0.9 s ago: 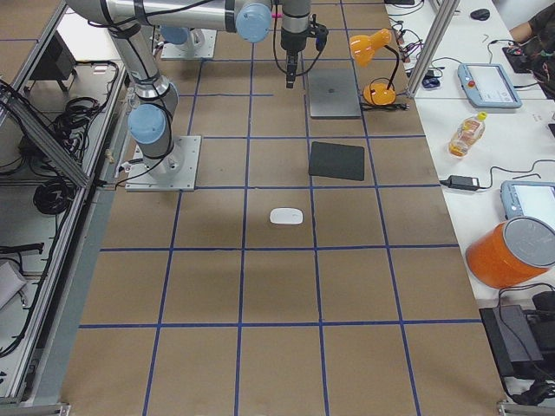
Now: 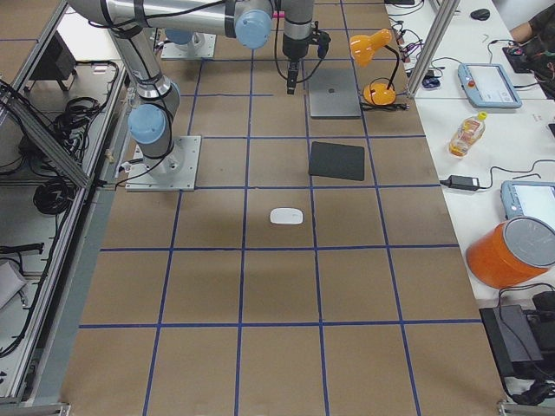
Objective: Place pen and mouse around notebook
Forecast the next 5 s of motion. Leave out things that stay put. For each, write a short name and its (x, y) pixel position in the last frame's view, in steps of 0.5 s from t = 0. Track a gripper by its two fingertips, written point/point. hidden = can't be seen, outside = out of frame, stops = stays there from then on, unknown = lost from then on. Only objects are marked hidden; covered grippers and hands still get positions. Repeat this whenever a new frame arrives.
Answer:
white computer mouse: (286, 216) (286, 216) (286, 216) (286, 216) (286, 216) (286, 216) (286, 216) (286, 216) (286, 216) (290, 212) (296, 207)
pink pen: (278, 15) (278, 15) (278, 15) (278, 15) (278, 15) (278, 15) (278, 13) (278, 24) (278, 38) (278, 53) (278, 69)
left gripper: outside outside outside outside outside (280, 17)/(280, 12) (281, 14)/(281, 11) (281, 25)/(280, 22) (281, 39)/(278, 36) (281, 53)/(277, 51) (282, 68)/(276, 67)
right gripper: (290, 94)/(290, 84) (288, 135)/(290, 123) (285, 181)/(286, 167) (286, 200)/(287, 185) (289, 214)/(289, 198) (291, 227)/(290, 211) (291, 230)/(290, 213) (290, 228)/(290, 213) (290, 227)/(290, 213) (294, 223)/(294, 209) (300, 217)/(299, 204)

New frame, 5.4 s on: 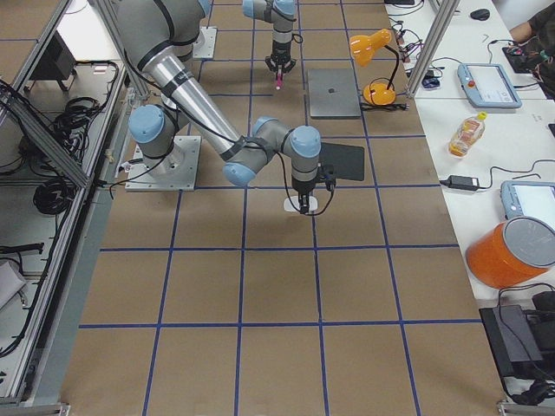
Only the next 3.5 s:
white computer mouse: (301, 204) (321, 178) (335, 161) (340, 155) stops
pink pen: (278, 81) (281, 84) hidden hidden hidden hidden (278, 93) (278, 93)
left gripper: (282, 79)/(276, 79) (287, 82)/(278, 81) (294, 82)/(278, 81) (299, 65)/(284, 59) (298, 36)/(289, 27) (290, 9)/(289, 3) outside outside
right gripper: (304, 213)/(304, 199) (324, 186)/(323, 173) (338, 169)/(338, 157) (344, 162)/(344, 150) (344, 163)/(343, 151) (343, 164)/(343, 150) (336, 136)/(337, 122) (312, 107)/(314, 95)

